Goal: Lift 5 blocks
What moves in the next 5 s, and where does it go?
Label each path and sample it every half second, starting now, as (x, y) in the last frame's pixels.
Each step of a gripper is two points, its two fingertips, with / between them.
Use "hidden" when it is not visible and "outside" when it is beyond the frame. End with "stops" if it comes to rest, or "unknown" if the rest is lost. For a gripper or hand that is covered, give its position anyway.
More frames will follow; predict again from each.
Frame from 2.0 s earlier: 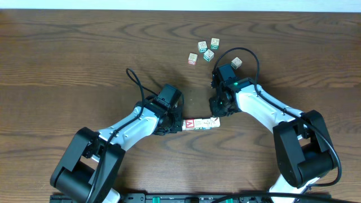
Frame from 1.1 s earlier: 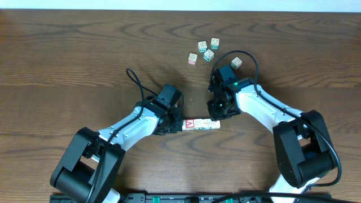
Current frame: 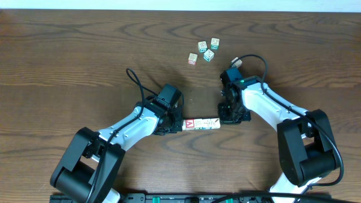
robot's right gripper: (227, 122)/(227, 122) (223, 123)/(223, 123) (219, 123)/(219, 123) (218, 123)/(218, 123) (218, 122)/(218, 122) (217, 120)/(217, 120) (216, 120)/(216, 120) (213, 119)/(213, 119) stops

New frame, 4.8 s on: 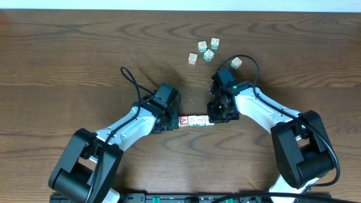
white picture block: (175, 121) (176, 121) (177, 121) (177, 120) (178, 120) (178, 118) (179, 116) (179, 115) stops
red letter A block: (184, 121) (184, 121) (185, 120) (186, 120) (186, 119) (187, 118) (187, 116) (187, 114) stops
white block with green side: (192, 121) (193, 121) (194, 120) (194, 119) (195, 118) (195, 117) (196, 115) (196, 114) stops
white block with blue side: (201, 121) (201, 121) (202, 119) (203, 119) (203, 118) (204, 117) (204, 115) (205, 113) stops
white block with hammer picture: (209, 120) (210, 120) (211, 119) (211, 118) (212, 117) (212, 116) (213, 114) (213, 113) stops
robot's left gripper: (171, 123)/(172, 123) (171, 123)/(172, 123) (172, 123)/(173, 123) (173, 122)/(174, 122) (173, 121)/(174, 121) (174, 120)/(174, 120) (174, 117)/(174, 117) (174, 117)/(174, 117) stops
robot's right gripper: (212, 119)/(212, 119) (212, 119)/(212, 119) (212, 119)/(212, 119) (214, 117)/(214, 117) (215, 116)/(215, 116) (215, 116)/(215, 116) (216, 112)/(216, 112) (216, 112)/(216, 112) (216, 110)/(216, 110) stops

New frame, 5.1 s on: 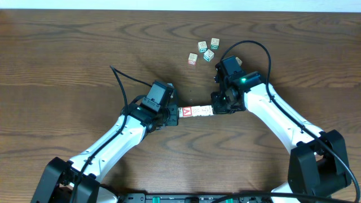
white block with hammer picture: (213, 110) (214, 107) (214, 105) stops
robot's right gripper: (217, 108)/(217, 108) (217, 106)/(217, 106) (217, 104)/(217, 104) (218, 99)/(218, 99) (219, 100)/(219, 100) stops

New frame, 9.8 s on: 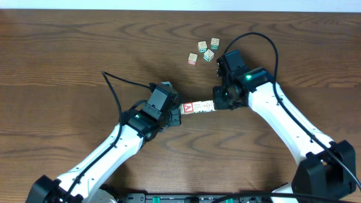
white picture block: (180, 109) (181, 112) (180, 113) (179, 114) (178, 115) (179, 115) (179, 114) (179, 115) (180, 117) stops
red letter A block: (188, 108) (190, 110) (189, 111) (187, 113) (187, 114) (187, 114) (187, 114) (188, 114) stops
white block with green side: (197, 107) (199, 108) (198, 110) (196, 112) (195, 114) (196, 114) (196, 113) stops
white block with blue side: (206, 106) (207, 106) (206, 109) (205, 112) (204, 113) (205, 113) stops
white block with hammer picture: (215, 105) (216, 105) (215, 108) (214, 111) (213, 112) stops
robot's left gripper: (174, 111)/(175, 111) (176, 114)/(177, 114) (175, 116)/(176, 116) (174, 116)/(174, 116) (173, 117)/(174, 117) (173, 117)/(174, 117) (175, 117)/(175, 117) (174, 117)/(175, 117) (175, 117)/(175, 117) (176, 120)/(177, 120) (177, 120)/(178, 120)
robot's right gripper: (219, 103)/(219, 103) (220, 102)/(220, 102) (218, 105)/(218, 105) (217, 109)/(217, 109) (216, 111)/(216, 111) (216, 112)/(216, 112) (217, 110)/(217, 110) (217, 112)/(217, 112) (217, 113)/(217, 113) (217, 114)/(217, 114) (219, 111)/(219, 111)

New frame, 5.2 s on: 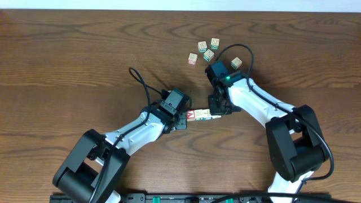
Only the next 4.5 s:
white picture block: (182, 117) (185, 119) (187, 122) (189, 123) (189, 123) (184, 122) stops
red letter A block: (191, 116) (193, 118) (195, 120) (197, 121) (197, 122) (193, 120) stops
white block with green side: (199, 115) (201, 117) (203, 119) (205, 120) (205, 121) (201, 120) stops
white block with blue side: (207, 114) (209, 116) (211, 117) (213, 118) (213, 119) (210, 119) stops
robot's left gripper: (177, 120)/(178, 120) (177, 121)/(180, 121) (174, 124)/(183, 125) (172, 126)/(183, 128) (171, 126)/(182, 128) (163, 120)/(175, 122) (151, 113)/(165, 113) (130, 95)/(151, 96) (122, 91)/(147, 93) (119, 89)/(144, 91)
robot's right gripper: (219, 112)/(219, 112) (222, 113)/(223, 113) (226, 113)/(228, 113) (226, 111)/(228, 111) (228, 115)/(229, 115) (223, 115)/(224, 115) (226, 115)/(226, 115) (238, 89)/(253, 89) (236, 84)/(262, 85) (236, 84)/(262, 85)

